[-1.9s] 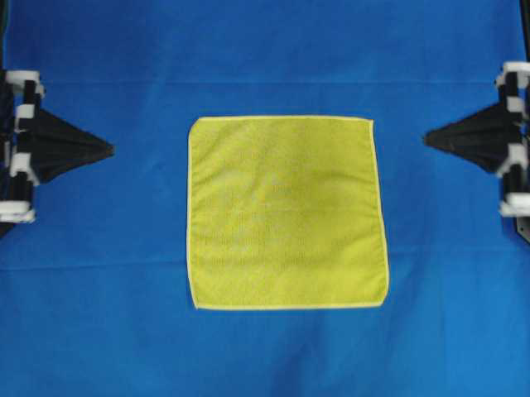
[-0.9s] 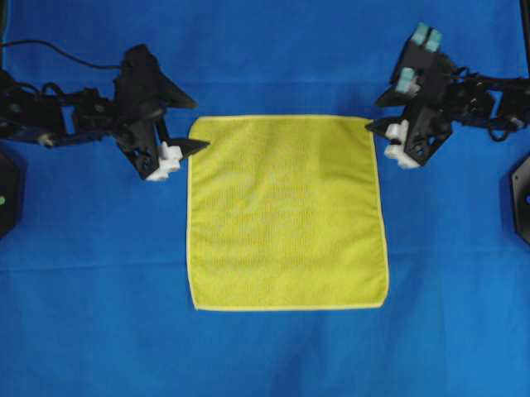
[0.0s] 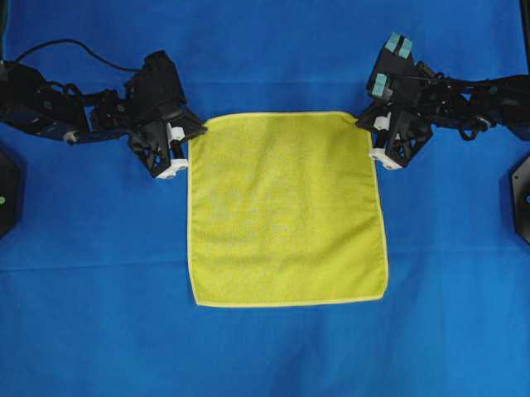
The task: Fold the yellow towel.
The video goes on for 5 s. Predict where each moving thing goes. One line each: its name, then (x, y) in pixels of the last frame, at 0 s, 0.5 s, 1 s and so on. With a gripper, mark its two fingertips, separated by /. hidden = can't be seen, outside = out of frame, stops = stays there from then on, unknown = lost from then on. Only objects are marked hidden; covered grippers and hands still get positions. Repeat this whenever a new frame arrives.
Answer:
yellow towel: (286, 210) (287, 222) (288, 234) (288, 244) (288, 252) (288, 255) (287, 256) (287, 257) (286, 257) (287, 253) (296, 230)
robot's left gripper: (203, 124)/(205, 130) (205, 113)/(207, 120) (210, 175)/(210, 182) (208, 254)/(207, 262) (211, 285)/(209, 293) (214, 274)/(206, 310) (217, 227)/(213, 262) (210, 206)/(208, 239) (203, 209)/(203, 229) (202, 216)/(202, 223) (199, 206)/(199, 215)
robot's right gripper: (359, 126)/(365, 113) (364, 118)/(370, 104) (371, 164)/(376, 149) (379, 242)/(382, 227) (375, 278)/(378, 262) (371, 320)/(373, 272) (364, 244)/(374, 206) (365, 220)/(377, 184) (363, 222)/(375, 189) (370, 219)/(374, 204) (382, 206)/(387, 190)

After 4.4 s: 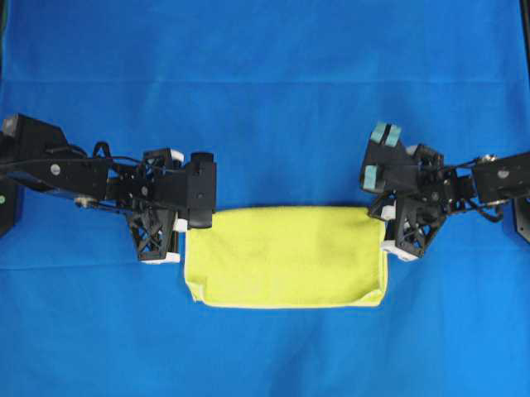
yellow towel: (286, 257) (295, 234) (304, 211) (313, 187) (334, 183) (355, 179) (360, 180) (330, 185) (302, 184) (296, 184) (286, 185)
robot's left gripper: (201, 216)/(201, 224) (201, 208)/(201, 216) (199, 205)/(199, 214) (247, 255)/(245, 264) (296, 275)/(292, 284) (332, 280)/(329, 289) (390, 284)/(387, 293) (316, 271)/(315, 280) (279, 266)/(278, 274) (286, 252)/(280, 294) (266, 242)/(260, 291)
robot's right gripper: (368, 221)/(372, 206) (380, 205)/(385, 189) (381, 200)/(385, 183) (367, 105)/(376, 90) (311, 70)/(320, 54) (331, 70)/(340, 55) (369, 74)/(379, 59) (298, 84)/(305, 70) (276, 85)/(283, 71) (271, 97)/(283, 65) (270, 104)/(285, 60)

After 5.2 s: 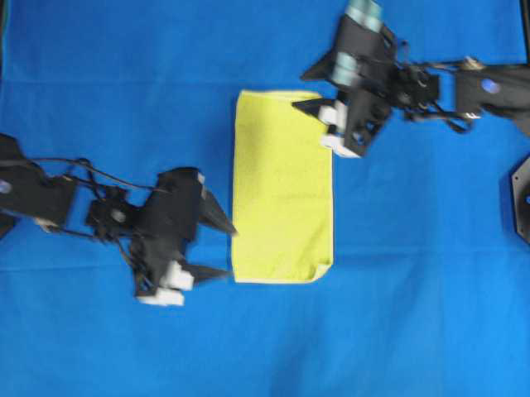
yellow towel: (282, 187) (282, 187) (282, 187) (282, 187) (282, 187) (283, 186) (283, 185) (290, 172) (292, 169) (292, 195) (291, 209)
robot's left gripper: (242, 229)/(234, 279) (174, 168)/(169, 218) (132, 151)/(128, 200) (147, 117)/(152, 163) (221, 90)/(234, 129) (245, 83)/(261, 116) (249, 97)/(252, 103) (252, 76)/(255, 83) (255, 82)/(257, 90) (246, 170)/(246, 178) (241, 231)/(240, 239)
robot's right gripper: (288, 114)/(303, 67) (365, 137)/(378, 89) (393, 156)/(403, 110) (374, 109)/(394, 67) (318, 104)/(339, 66) (307, 117)/(326, 84) (315, 108)/(323, 95) (326, 86)/(334, 73) (331, 87)/(340, 74) (341, 158)/(349, 142) (335, 218)/(341, 203)

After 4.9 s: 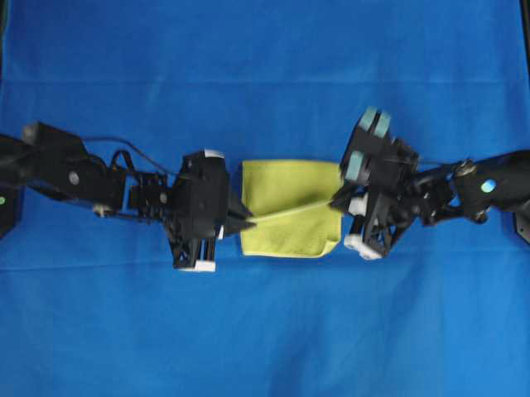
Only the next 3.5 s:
robot's left gripper: (242, 223)/(241, 232) (245, 245)/(243, 253) (250, 233)/(243, 274) (221, 221)/(211, 266) (138, 186)/(124, 237) (84, 160)/(75, 209) (79, 154)/(72, 201) (79, 154)/(71, 201)
robot's right gripper: (337, 209)/(344, 193) (331, 229)/(337, 214) (329, 248)/(343, 206) (346, 237)/(361, 187) (414, 184)/(426, 128) (463, 168)/(474, 117) stops

